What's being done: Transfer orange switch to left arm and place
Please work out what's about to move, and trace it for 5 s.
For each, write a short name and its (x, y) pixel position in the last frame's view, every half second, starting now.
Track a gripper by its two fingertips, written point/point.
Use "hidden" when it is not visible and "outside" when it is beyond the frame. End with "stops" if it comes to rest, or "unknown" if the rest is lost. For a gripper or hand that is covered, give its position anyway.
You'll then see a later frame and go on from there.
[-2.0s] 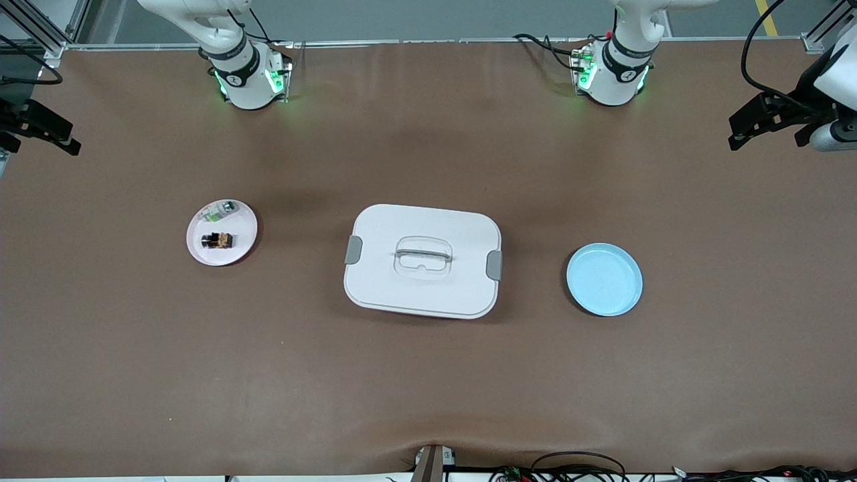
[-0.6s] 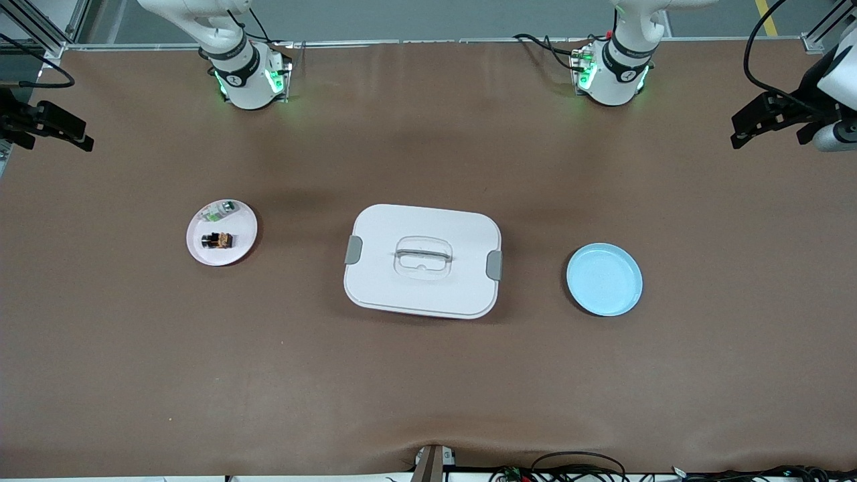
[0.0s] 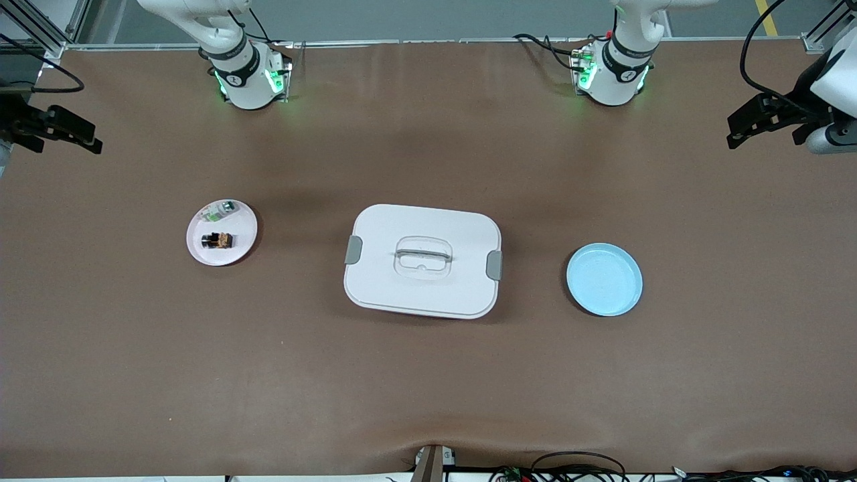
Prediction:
orange and black switch: (217, 241) (217, 241) (217, 241) (217, 241) (217, 241) (217, 241) (217, 241) (217, 241) (217, 241) (215, 209) (256, 179)
robot's right gripper: (45, 147)/(99, 148) (92, 191)/(139, 192) (142, 228)/(182, 229) (178, 234)/(213, 235) (188, 239)/(221, 240) (193, 238)/(226, 239) (197, 239)/(229, 239) (202, 241)/(228, 241) (203, 242)/(227, 241) (191, 216)/(219, 214) (217, 177)/(249, 181)

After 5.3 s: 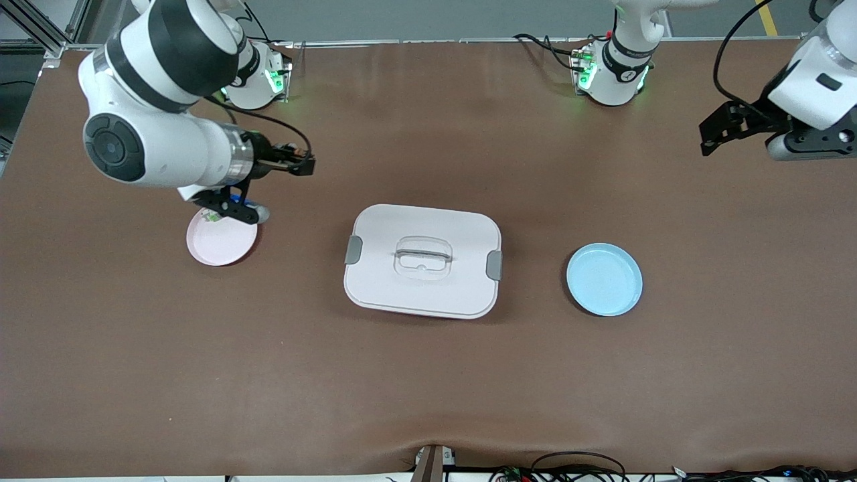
orange and black switch: (301, 161) (361, 161) (430, 174) (454, 183) (458, 185) (458, 185) (458, 185) (459, 185) (489, 202) (518, 220) (549, 238)
robot's left gripper: (706, 151)/(765, 149) (640, 160)/(695, 160) (586, 171)/(635, 177) (519, 174)/(564, 187) (473, 173)/(512, 187) (454, 172)/(493, 185) (441, 184)/(470, 192) (443, 186)/(457, 190) (447, 189)/(461, 192) (486, 207)/(501, 210) (537, 234)/(553, 237)
robot's right gripper: (280, 152)/(310, 162) (349, 148)/(373, 167) (428, 159)/(444, 186) (455, 169)/(467, 198) (457, 170)/(469, 198) (457, 170)/(469, 198) (457, 170)/(469, 198) (458, 170)/(470, 199) (455, 166)/(470, 202) (450, 166)/(466, 204) (386, 149)/(409, 186)

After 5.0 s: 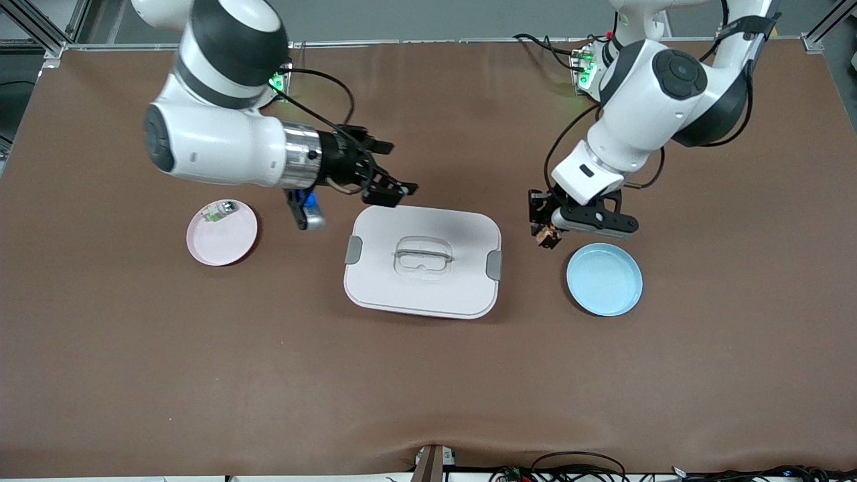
orange and black switch: (546, 237) (590, 249) (631, 261) (657, 271) (652, 280) (636, 282) (616, 280) (605, 277) stops
robot's left gripper: (534, 232)/(551, 236) (580, 240)/(595, 248) (629, 250)/(639, 262) (661, 261)/(666, 275) (657, 277)/(658, 290) (636, 277)/(636, 291) (615, 273)/(616, 286) (607, 271)/(609, 284) (604, 271)/(605, 283) (603, 270)/(604, 284) (608, 263)/(611, 296)
robot's right gripper: (391, 150)/(413, 187) (282, 154)/(317, 173) (194, 163)/(236, 165) (123, 175)/(168, 173) (78, 173)/(124, 171) (49, 177)/(100, 175) (28, 191)/(83, 190) (16, 193)/(74, 192) stops

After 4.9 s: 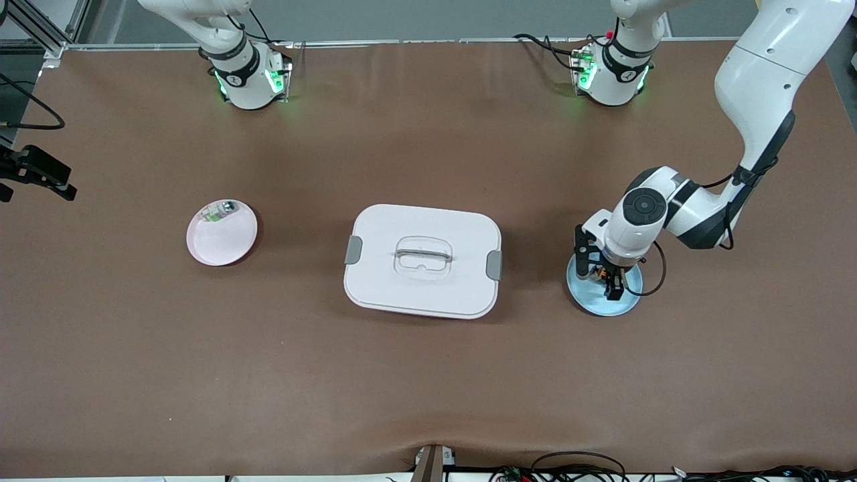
robot's left gripper: (606, 262)/(608, 293) (623, 268)/(634, 302) (640, 258)/(665, 295) (662, 249)/(709, 275) (659, 248)/(712, 259) (679, 221)/(734, 225) (694, 188)/(752, 185) (733, 176)/(791, 171) (720, 148)/(778, 144) stops

